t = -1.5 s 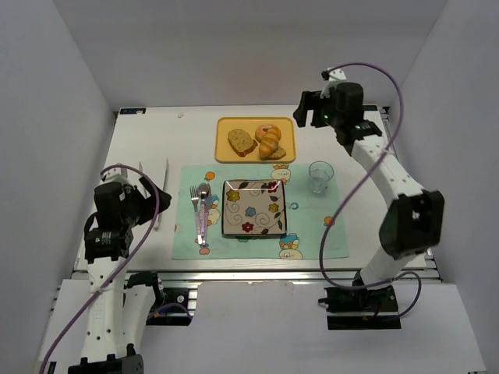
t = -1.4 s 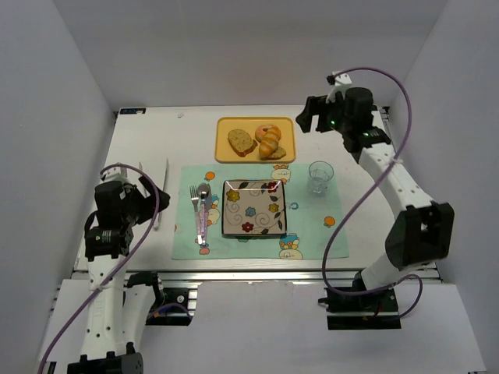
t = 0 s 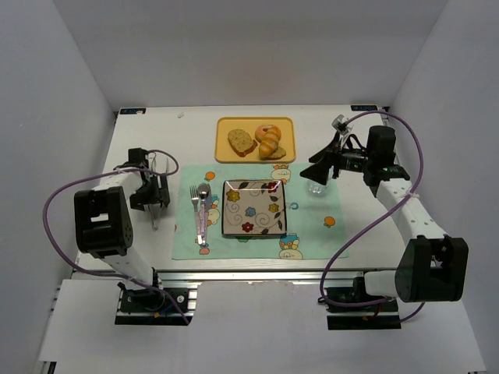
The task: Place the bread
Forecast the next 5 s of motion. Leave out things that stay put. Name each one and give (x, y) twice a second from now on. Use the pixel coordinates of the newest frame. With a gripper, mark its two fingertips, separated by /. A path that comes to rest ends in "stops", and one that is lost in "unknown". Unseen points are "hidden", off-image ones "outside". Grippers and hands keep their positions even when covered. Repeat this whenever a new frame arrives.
metal tongs: (155, 194) (155, 190) (162, 166) (186, 141) (211, 137) (216, 144) (219, 148) (221, 148) (219, 148) (215, 173) (211, 213)
large bread slice: (242, 142) (242, 142) (242, 142) (242, 142) (242, 142) (242, 142) (242, 142) (242, 142) (245, 138) (249, 164) (250, 206)
robot's left gripper: (144, 209)/(166, 205) (154, 197)/(159, 196) (165, 171)/(169, 169) (185, 149)/(192, 143) (208, 145)/(216, 140) (212, 152)/(221, 147) (217, 156)/(224, 153) (221, 154)/(224, 153) (221, 142)/(224, 140) (215, 186)/(218, 185) (212, 217)/(216, 216)
robot's right gripper: (300, 172)/(308, 160) (301, 171)/(309, 159) (305, 169)/(313, 158) (305, 172)/(314, 160) (307, 175)/(315, 162) stops

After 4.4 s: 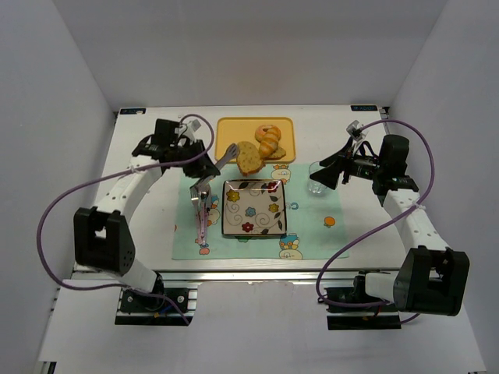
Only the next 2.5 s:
metal tongs: (215, 167) (212, 207) (213, 208) (187, 187) (157, 186) (142, 191)
large bread slice: (249, 157) (250, 199) (254, 206) stops
robot's left gripper: (217, 174)/(220, 173) (213, 217)/(216, 216) (210, 214)/(219, 212) (189, 192)/(195, 190) (149, 189)/(152, 188) (140, 198)/(152, 198)

